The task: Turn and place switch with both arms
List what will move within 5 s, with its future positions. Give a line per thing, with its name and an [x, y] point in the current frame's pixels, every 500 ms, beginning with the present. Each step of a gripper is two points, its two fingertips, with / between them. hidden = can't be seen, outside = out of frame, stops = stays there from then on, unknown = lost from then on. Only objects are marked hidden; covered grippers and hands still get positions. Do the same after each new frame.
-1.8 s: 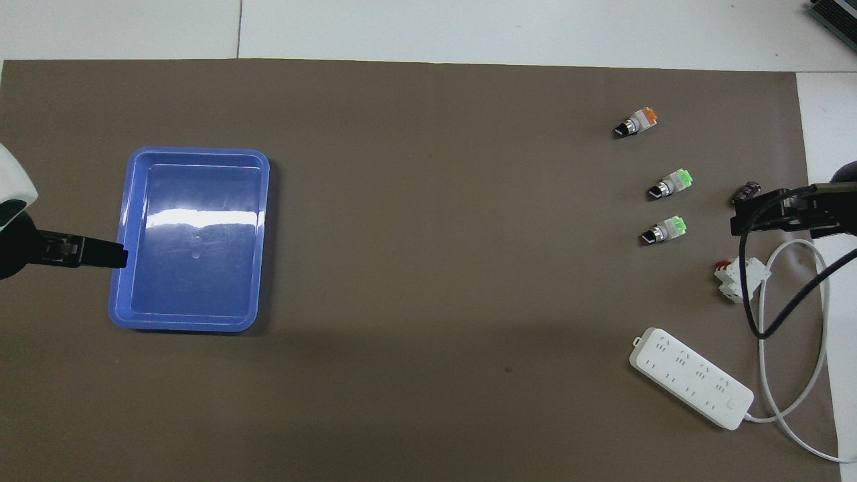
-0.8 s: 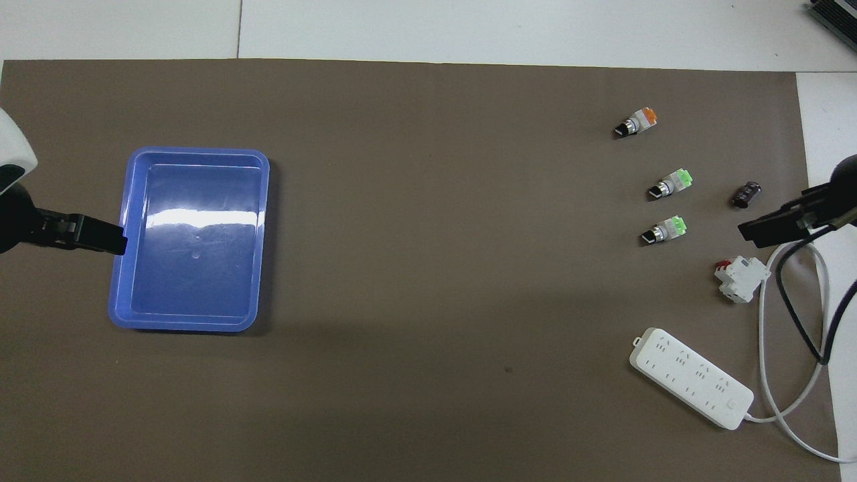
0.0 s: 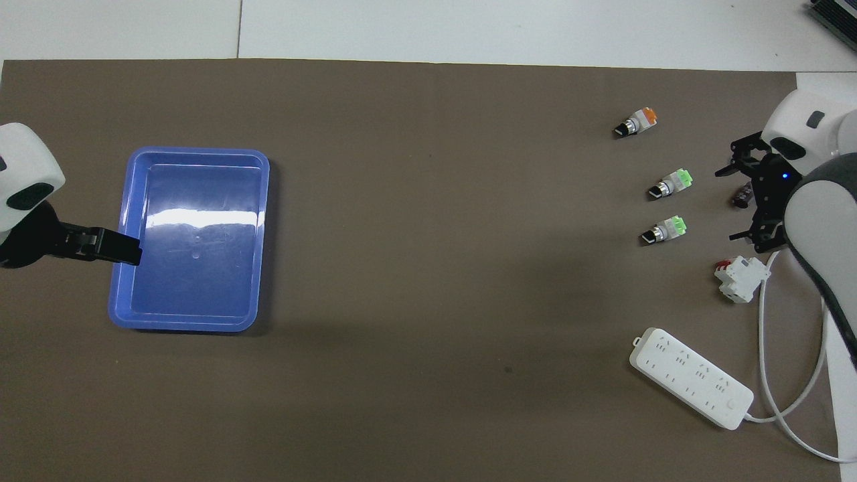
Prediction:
green-capped rotary switch: [664, 230] [664, 230] [664, 230] [664, 230] [663, 231] [645, 238] [594, 252] [530, 266] [471, 279] [434, 283] [432, 283]
robot's left gripper: [133, 256]/[63, 250] [137, 263]/[68, 257] [137, 264]/[68, 258] [140, 267]/[71, 261] [143, 269]/[75, 263] [168, 269]/[106, 265] [278, 270]/[231, 278] [359, 254]/[327, 274] [397, 240]/[372, 266] [406, 247]/[389, 271] [409, 259]/[395, 280]
robot's right gripper: [720, 176]/[734, 234] [690, 184]/[717, 231] [670, 207]/[695, 249] [655, 212]/[677, 251] [659, 220]/[668, 240] [650, 228]/[658, 248] [581, 242]/[588, 264] [505, 263]/[511, 287] [448, 268]/[451, 293] [429, 270]/[430, 297] [429, 270]/[430, 297]

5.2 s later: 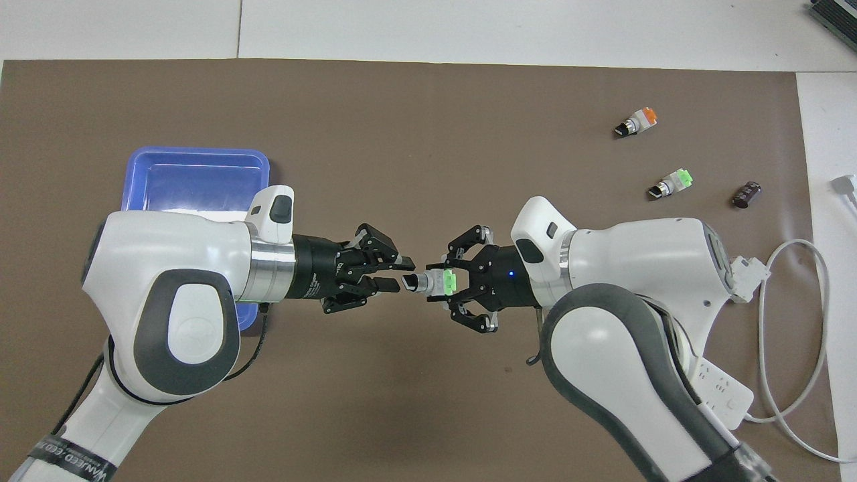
robot's left gripper: [411, 264]/[398, 284] [410, 267]/[398, 284] [414, 270]/[406, 282] [413, 271]/[407, 280] [412, 273]/[408, 277] [413, 272]/[410, 276] [414, 270]/[411, 273] stops

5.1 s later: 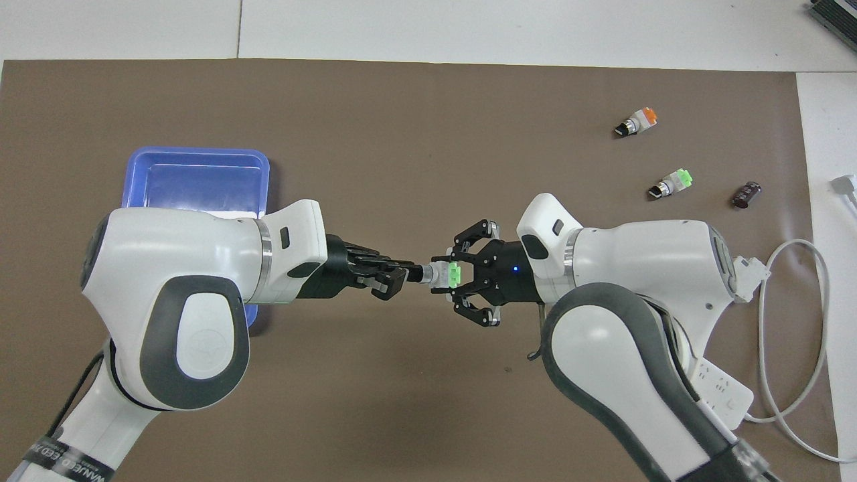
green-capped rotary switch: [435, 274] [433, 274] [398, 254] [317, 241] [216, 238] [168, 264] [187, 281] [198, 292] stops
robot's left gripper: [416, 270]/[412, 268] [416, 270]/[412, 268] [392, 251]/[388, 249] [294, 224]/[290, 222] [173, 235]/[168, 233] [136, 270]/[131, 268] [106, 260]/[75, 253] [92, 258]/[42, 248] [94, 255]/[19, 244] [105, 239]/[31, 230] [110, 237]/[36, 227]
robot's right gripper: [434, 262]/[434, 289] [434, 262]/[434, 289] [441, 243]/[441, 305] [500, 211]/[498, 272] [606, 160]/[596, 224] [722, 125]/[677, 181] [754, 152]/[686, 170] [750, 215]/[682, 210] [767, 222]/[697, 213] [794, 221]/[721, 208] [795, 209]/[720, 197]

